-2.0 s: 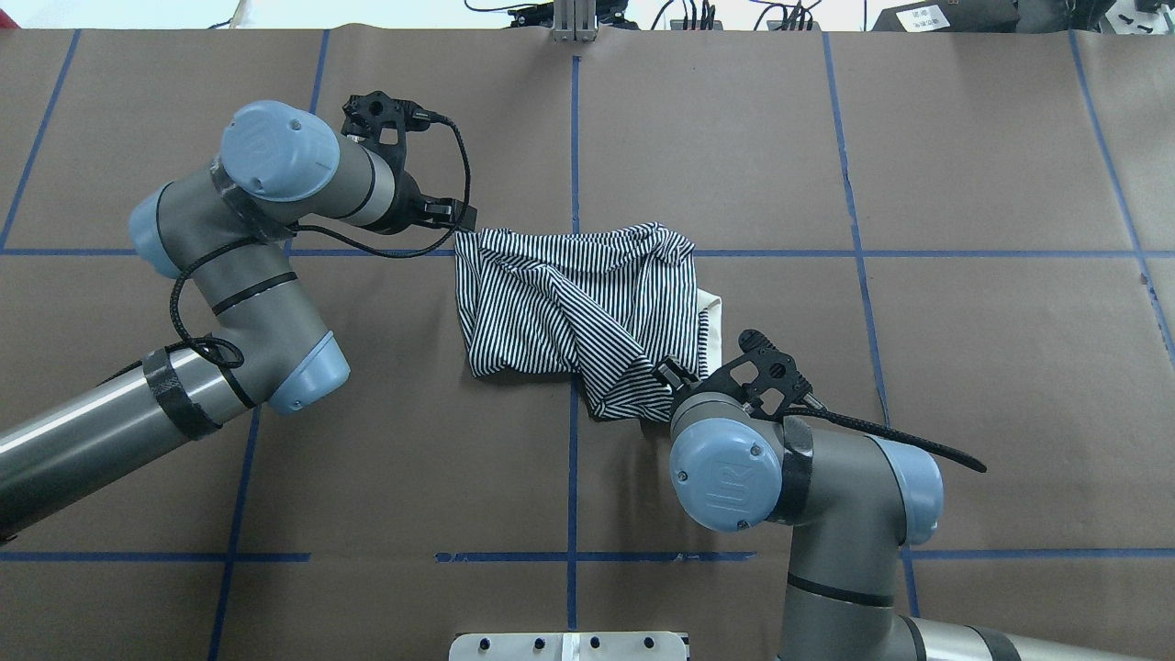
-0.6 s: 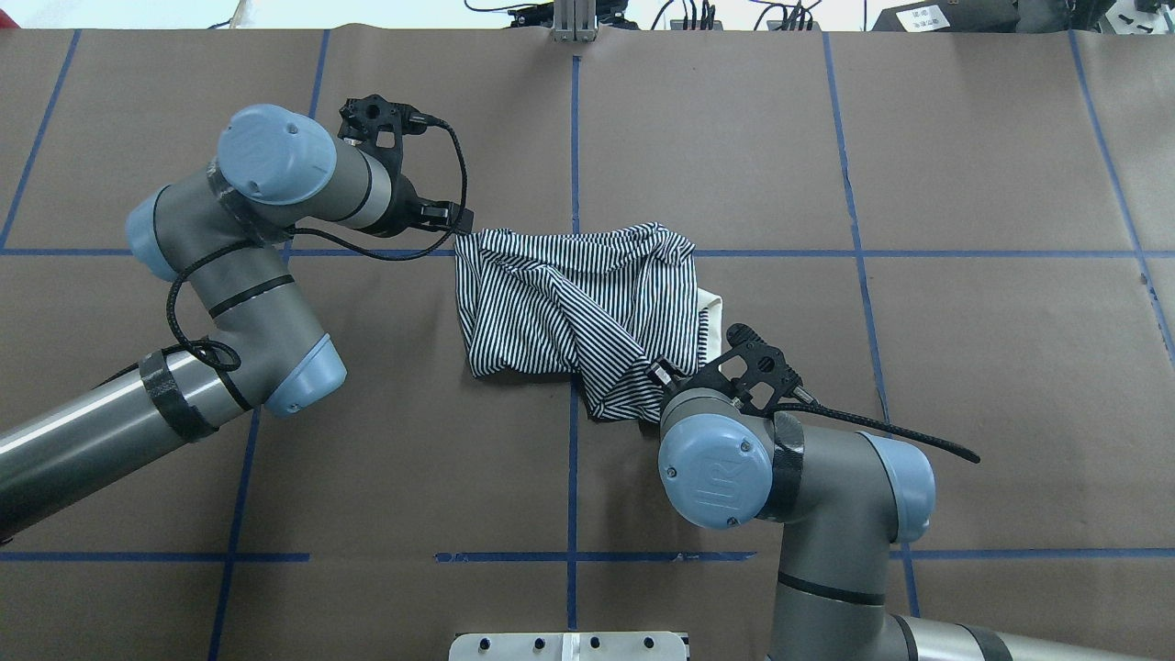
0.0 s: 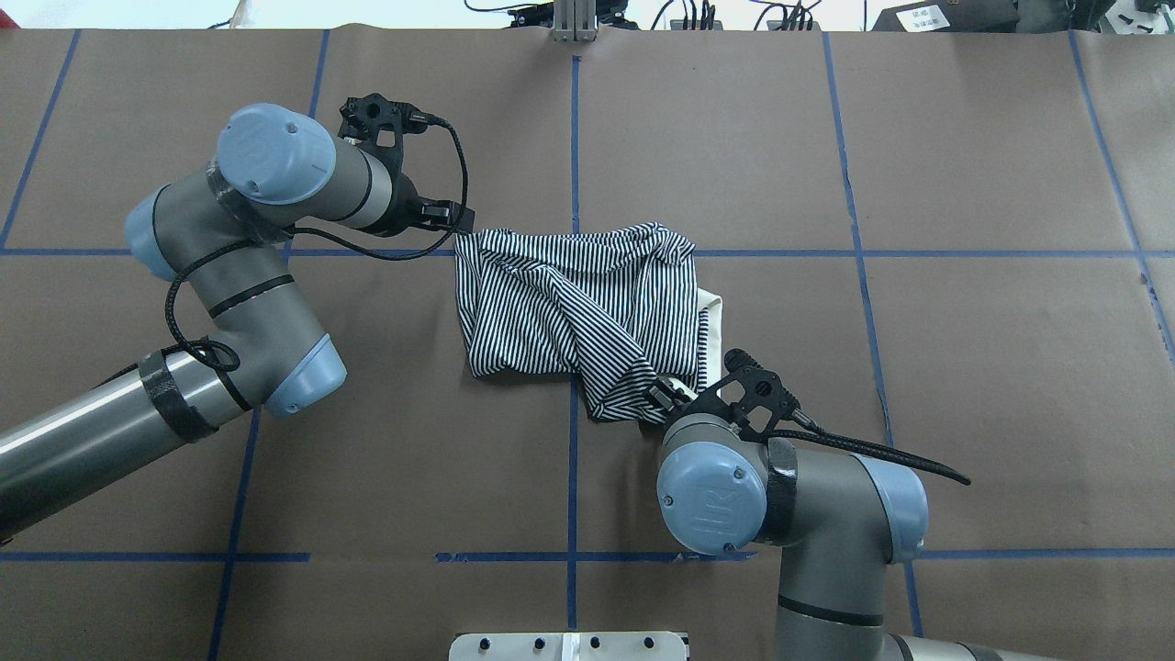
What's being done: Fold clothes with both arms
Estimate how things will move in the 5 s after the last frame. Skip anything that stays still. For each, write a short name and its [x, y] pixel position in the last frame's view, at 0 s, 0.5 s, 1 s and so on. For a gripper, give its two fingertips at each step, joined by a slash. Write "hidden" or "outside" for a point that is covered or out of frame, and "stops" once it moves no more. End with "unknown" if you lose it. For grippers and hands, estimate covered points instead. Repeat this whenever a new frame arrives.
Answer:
striped shirt: [587, 312] [587, 312] [587, 312] [587, 312] [587, 308] [587, 297] [590, 292] [592, 288] stops
robot's left gripper: [402, 218]/[464, 226] [402, 218]/[464, 226] [402, 219]/[464, 227] [402, 218]/[464, 227] [403, 219]/[464, 227] [403, 218]/[465, 227] [403, 219]/[465, 228] [405, 222]/[466, 231] [408, 227]/[470, 236] [411, 227]/[473, 236] [421, 235]/[483, 243]
robot's right gripper: [677, 396]/[710, 426] [681, 398]/[714, 429] [685, 391]/[711, 417] [694, 391]/[702, 399] [699, 357]/[702, 360] [700, 279]/[703, 282] [700, 221]/[702, 224] [714, 215]/[717, 219] [705, 181]/[743, 210] [695, 164]/[755, 200] [666, 246]/[733, 279]

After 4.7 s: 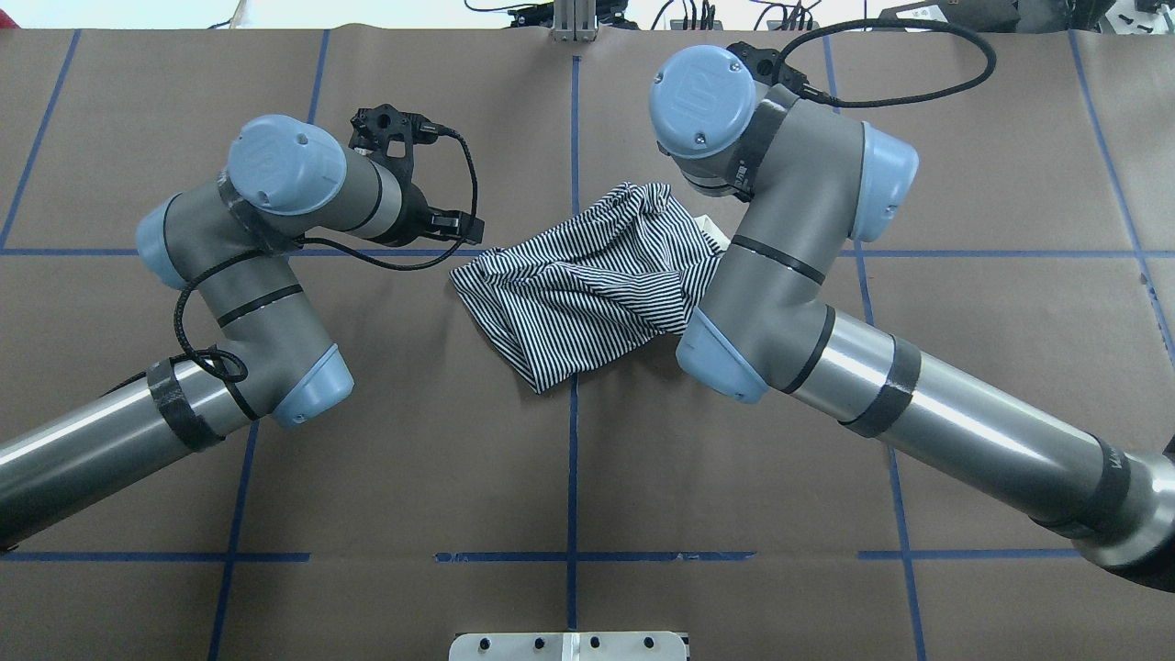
robot's left gripper: [417, 231]/[478, 239] [425, 233]/[487, 241] [431, 219]/[495, 228] [442, 222]/[506, 230] [442, 221]/[507, 228] [442, 221]/[507, 229] [439, 223]/[504, 230] [434, 226]/[500, 231] [435, 228]/[500, 233] [435, 236]/[499, 242] [364, 203]/[434, 222]
robot's right gripper: [691, 185]/[755, 220] [645, 288]/[713, 319] [646, 334]/[698, 358] [662, 320]/[710, 328] [669, 319]/[691, 320] [685, 312]/[685, 312] [646, 231]/[646, 231] [614, 184]/[615, 184] [593, 168]/[607, 171] [578, 110]/[638, 125] [700, 79]/[772, 80]

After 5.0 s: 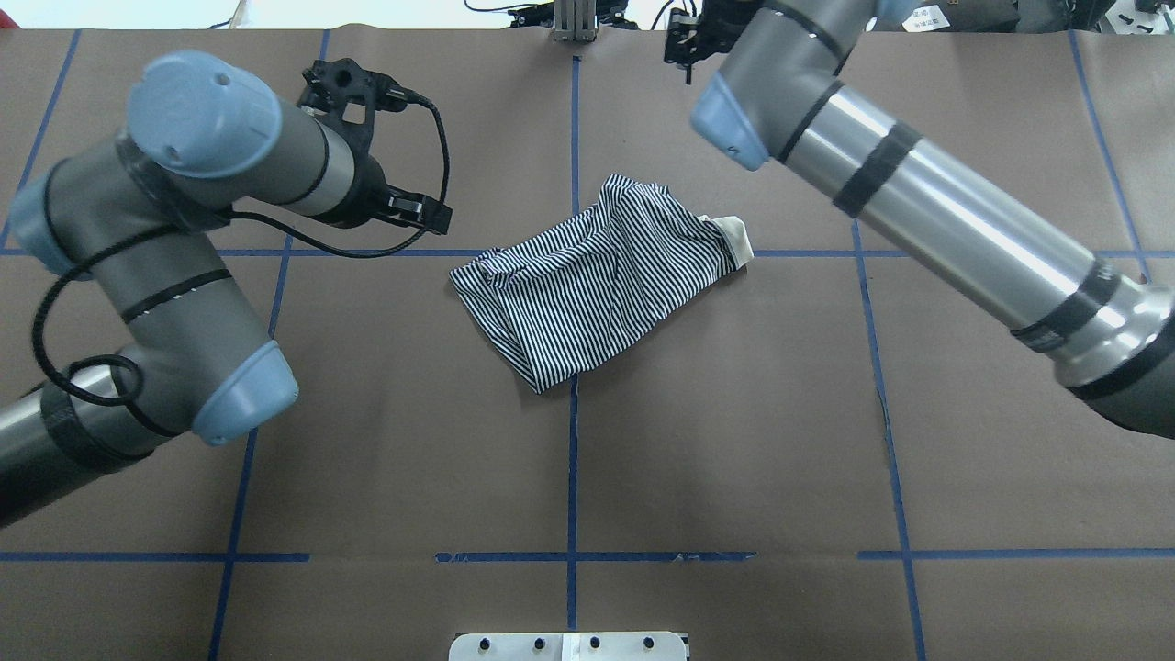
robot's left gripper: [367, 204]/[437, 223] [175, 130]/[251, 172] [10, 179]/[88, 219] outside outside outside outside outside outside stops
robot's right gripper: [697, 79]/[769, 81] [974, 80]/[1051, 56] outside outside outside stops

